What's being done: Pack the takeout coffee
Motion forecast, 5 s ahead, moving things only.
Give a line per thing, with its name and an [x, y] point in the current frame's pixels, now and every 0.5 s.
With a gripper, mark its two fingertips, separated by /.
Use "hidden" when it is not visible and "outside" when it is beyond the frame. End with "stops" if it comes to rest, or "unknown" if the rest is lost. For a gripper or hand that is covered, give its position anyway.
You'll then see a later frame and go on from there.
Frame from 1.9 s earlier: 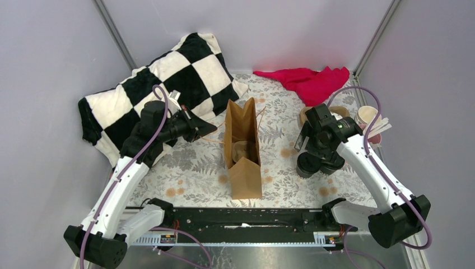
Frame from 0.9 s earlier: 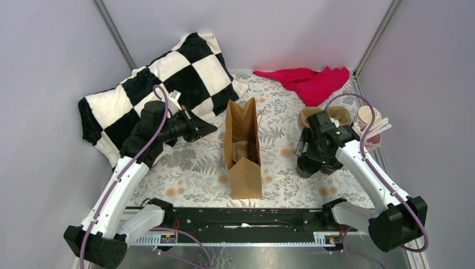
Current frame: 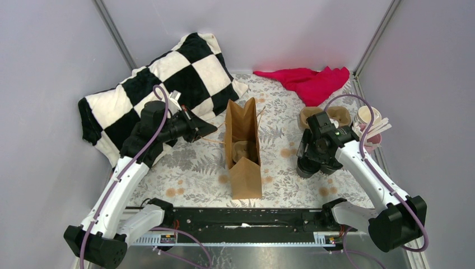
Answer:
brown paper bag: [243, 150] [243, 150] [243, 150] [242, 149] [240, 146] [236, 143] [238, 144] [235, 146] [230, 144] [227, 141] [218, 139]
black lidded coffee cup: [307, 165] [306, 146] [273, 106] [248, 91] [236, 114] [236, 136] [240, 140] [236, 142] [231, 142] [229, 144] [220, 141]
robot's left gripper: [216, 128]/[217, 128] [191, 111]/[207, 102] [221, 116]/[237, 112] [223, 114]/[224, 113] [212, 114]/[212, 114] [213, 111]/[213, 111] [213, 111]/[213, 111] [214, 112]/[214, 112] [212, 111]/[212, 111] [207, 109]/[207, 109] [204, 107]/[204, 107]
robot's right gripper: [302, 157]/[321, 163] [301, 138]/[321, 142] [289, 82]/[308, 83] [249, 87]/[260, 85] [237, 105]/[252, 105] [234, 128]/[254, 125] [237, 134]/[259, 129] [227, 138]/[250, 132] [223, 136]/[245, 131] [222, 139]/[244, 134] [212, 135]/[234, 130]

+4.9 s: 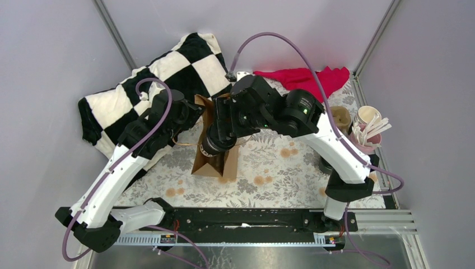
brown paper bag: [217, 139] [226, 139] [240, 158] [237, 158] [240, 159] [241, 164] [241, 165] [241, 167] [241, 170] [238, 167] [233, 162]
black lidded coffee cup: [217, 141] [237, 136] [242, 132] [236, 144] [242, 152] [236, 151] [233, 153] [232, 155] [230, 155] [229, 153] [227, 150]
robot's left gripper: [204, 107]/[204, 107] [201, 108]/[201, 108] [208, 128]/[208, 128] [210, 124]/[210, 124] [211, 123]/[211, 123] [200, 130]/[209, 120] [203, 110]/[219, 105] [221, 123]/[233, 125] [217, 116]/[229, 119] [222, 120]/[223, 121] [221, 113]/[221, 113]
robot's right gripper: [212, 134]/[233, 129] [228, 133]/[249, 125] [232, 131]/[252, 118] [224, 143]/[243, 132] [232, 152]/[252, 141] [225, 151]/[244, 139] [227, 154]/[245, 142] [225, 154]/[243, 142] [224, 155]/[241, 142] [221, 154]/[239, 141] [217, 150]/[234, 136]

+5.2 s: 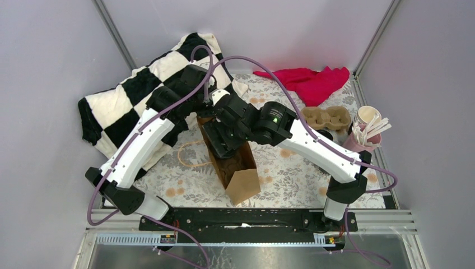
brown paper bag: [231, 159] [241, 157] [241, 162] [238, 166] [239, 161] [239, 157] [236, 152] [233, 146] [236, 149] [239, 151] [232, 156]
black lidded coffee cup: [226, 148] hidden [232, 155] [227, 157] hidden hidden hidden hidden hidden hidden hidden
robot's left gripper: [222, 112]/[222, 112] [218, 114]/[218, 114] [218, 119]/[218, 119] [218, 121]/[218, 121] [217, 121]/[217, 121] [216, 120]/[216, 120] [215, 116]/[215, 116] [214, 112]/[214, 112] [217, 120]/[217, 120] [210, 129]/[210, 129] [207, 137]/[207, 137]
robot's right gripper: [215, 148]/[233, 135] [230, 144]/[247, 130] [219, 152]/[235, 138] [215, 157]/[230, 143] [228, 163]/[240, 146] [238, 174]/[248, 157] [239, 168]/[251, 151] [239, 159]/[253, 143] [236, 156]/[249, 140] [238, 159]/[250, 142] [234, 166]/[244, 149]

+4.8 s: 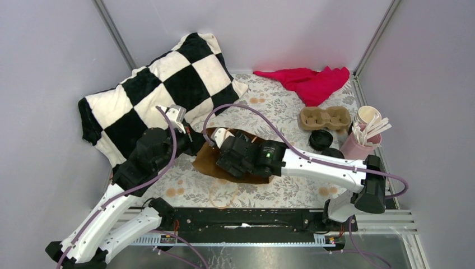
brown paper bag: [232, 157] [232, 155] [232, 153] [232, 150] [231, 145] [230, 143] [231, 145] [226, 150] [225, 151] [229, 147] [233, 143]
robot's left gripper: [208, 135]/[208, 135] [208, 133]/[208, 133] [208, 128]/[208, 128] [210, 120]/[210, 120] [208, 114]/[208, 114] [206, 116]/[206, 116] [206, 118]/[206, 118] [200, 132]/[200, 132] [199, 138]/[199, 138] stops
robot's right gripper: [235, 166]/[246, 149] [232, 166]/[241, 148] [233, 163]/[243, 145] [238, 165]/[247, 146] [237, 156]/[246, 138] [243, 158]/[251, 140] [244, 156]/[252, 139] [240, 157]/[247, 139] [237, 162]/[242, 143] [239, 158]/[245, 140] [243, 156]/[249, 138]

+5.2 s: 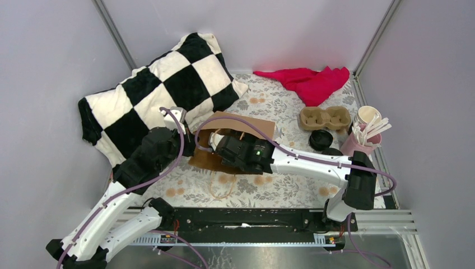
brown paper bag: [232, 143] [231, 139] [229, 135] [227, 130] [225, 125] [224, 124] [223, 124] [223, 123] [222, 121] [221, 121] [231, 129]
robot's left gripper: [198, 137]/[198, 137] [199, 138]/[199, 138] [200, 137]/[200, 137] [200, 137]/[200, 137] [201, 135]/[201, 135] [201, 136]/[201, 136] [201, 136]/[201, 136] [201, 136]/[201, 136] [200, 135]/[200, 135] [205, 134]/[205, 134] [209, 135]/[209, 135]
robot's right gripper: [245, 154]/[251, 136] [245, 146]/[253, 129] [240, 139]/[250, 122] [232, 133]/[242, 118] [228, 127]/[239, 113] [224, 128]/[236, 115] [221, 126]/[233, 113] [220, 124]/[232, 112] [216, 122]/[228, 110] [220, 126]/[233, 114] [239, 142]/[253, 130]

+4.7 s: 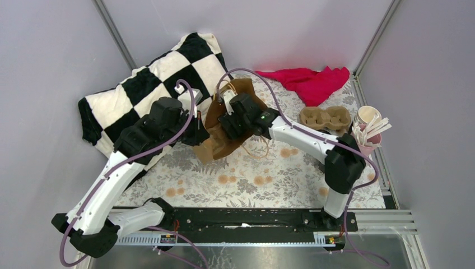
brown paper bag: [226, 123] [234, 134] [234, 135] [233, 136] [233, 137] [233, 139] [234, 141] [237, 145] stops
robot's left gripper: [209, 135]/[209, 135] [209, 131]/[209, 131] [180, 113]/[202, 109] [172, 112]/[196, 109] [170, 115]/[194, 112] [170, 115]/[194, 112] [173, 116]/[196, 113] [176, 117]/[198, 115] [177, 118]/[200, 116] [174, 120]/[197, 118] [173, 122]/[196, 120]
robot's right gripper: [229, 131]/[243, 119] [242, 147]/[256, 135] [243, 148]/[257, 137] [244, 149]/[259, 137] [247, 151]/[261, 140] [243, 150]/[259, 137] [239, 142]/[257, 130] [237, 131]/[257, 120] [234, 104]/[257, 95] [307, 83]/[335, 86] [307, 131]/[330, 135]

